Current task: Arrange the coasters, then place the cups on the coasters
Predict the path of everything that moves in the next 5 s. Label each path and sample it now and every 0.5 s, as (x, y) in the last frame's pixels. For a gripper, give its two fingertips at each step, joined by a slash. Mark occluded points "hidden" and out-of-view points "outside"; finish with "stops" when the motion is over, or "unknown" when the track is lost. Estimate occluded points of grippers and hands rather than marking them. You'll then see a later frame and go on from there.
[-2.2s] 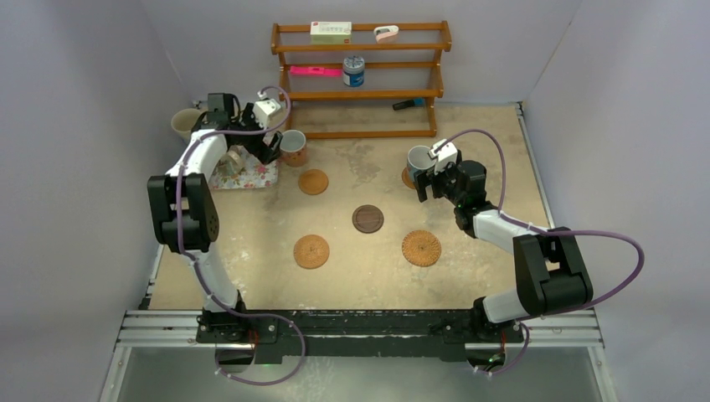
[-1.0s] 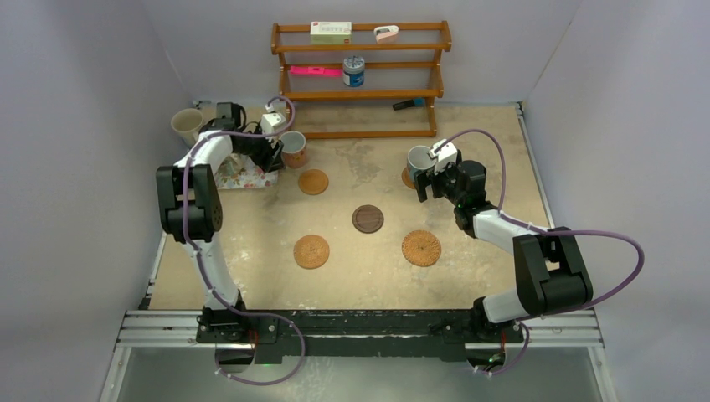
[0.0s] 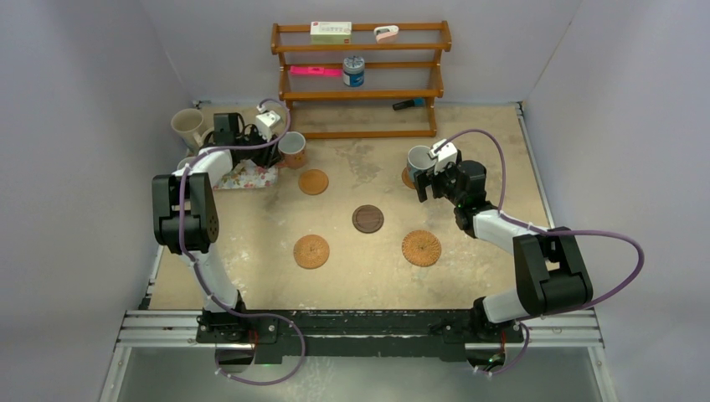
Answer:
pink mug with white interior: (292, 149) (292, 148) (291, 147) (291, 147) (293, 148) (293, 147) (293, 147) (293, 139) (294, 146) (304, 154) (308, 159)
robot's left gripper: (277, 152)/(283, 157) (278, 153)/(283, 157) (279, 154)/(283, 157) (277, 154)/(282, 158) (278, 153)/(285, 159) (281, 154)/(284, 157) (281, 152)/(285, 155) (281, 146)/(285, 149) (282, 150)/(285, 153) (291, 165)/(295, 169) (295, 167)/(298, 170)

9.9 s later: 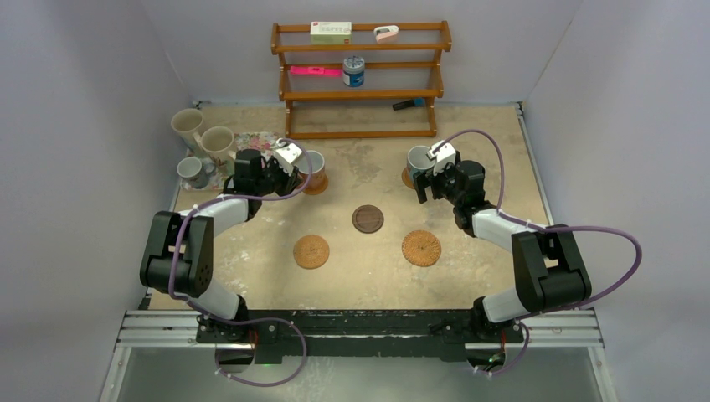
robot's left gripper: (299, 176)/(302, 179) (299, 176)/(303, 179) (299, 174)/(304, 178) (299, 173)/(304, 178) (300, 174)/(304, 177) (299, 174)/(304, 179) (299, 173)/(304, 179) (293, 165)/(308, 181) (290, 157)/(310, 178) (280, 152)/(305, 173) (256, 145)/(287, 160)

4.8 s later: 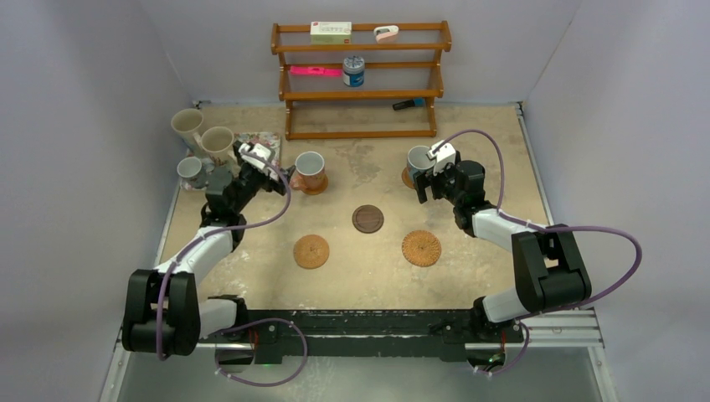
small grey mug: (194, 172) (194, 172) (194, 172) (194, 172) (194, 172) (196, 173) (197, 173) (197, 173) (196, 169) (207, 166) (242, 158)
robot's left gripper: (265, 147)/(295, 166) (235, 144)/(270, 152) (218, 150)/(252, 149) (205, 153)/(239, 149) (183, 150)/(218, 144) (172, 168)/(204, 160) (173, 171)/(204, 163) (178, 170)/(200, 164) (176, 169)/(199, 163) (184, 162)/(209, 160) (227, 153)/(250, 158)

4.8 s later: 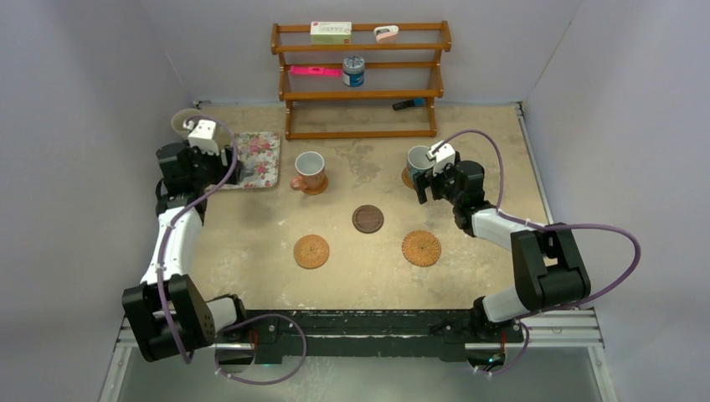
small grey mug: (225, 164) (277, 145) (327, 134) (352, 154) (359, 169) (361, 174) stops
robot's left gripper: (216, 159)/(240, 163) (258, 134)/(281, 142) (320, 117)/(339, 129) (346, 138)/(364, 150) (351, 158)/(368, 169) (353, 160)/(369, 172) (353, 157)/(375, 173) (353, 137)/(375, 157) (314, 107)/(341, 132) (218, 140)/(252, 154) (190, 192)/(222, 195)
robot's right gripper: (414, 183)/(439, 169) (414, 183)/(439, 169) (414, 183)/(439, 169) (415, 183)/(440, 169) (415, 183)/(440, 169) (415, 183)/(440, 169) (415, 183)/(440, 169) (415, 183)/(440, 169) (415, 183)/(440, 169) (413, 184)/(438, 169) (401, 176)/(425, 156)

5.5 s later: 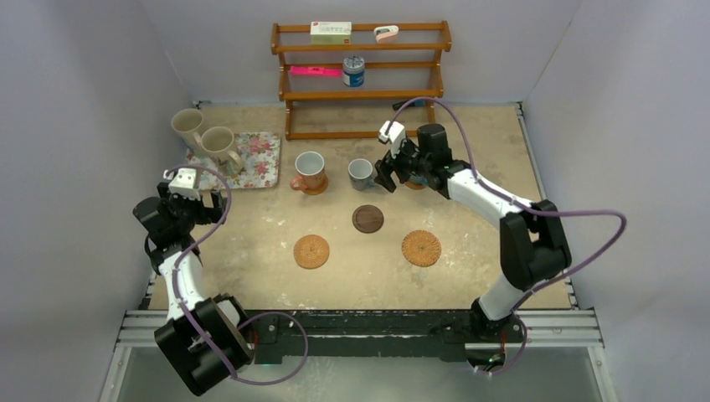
small grey mug: (362, 174) (361, 174) (361, 174) (361, 174) (361, 173) (364, 180) (368, 190) (371, 198) (371, 203) stops
robot's right gripper: (374, 179)/(389, 158) (367, 186)/(377, 171) (365, 183)/(373, 172) (365, 186)/(371, 177) (368, 182)/(370, 180) (372, 179)/(374, 176) (380, 195)/(382, 192) (379, 210)/(380, 207) stops

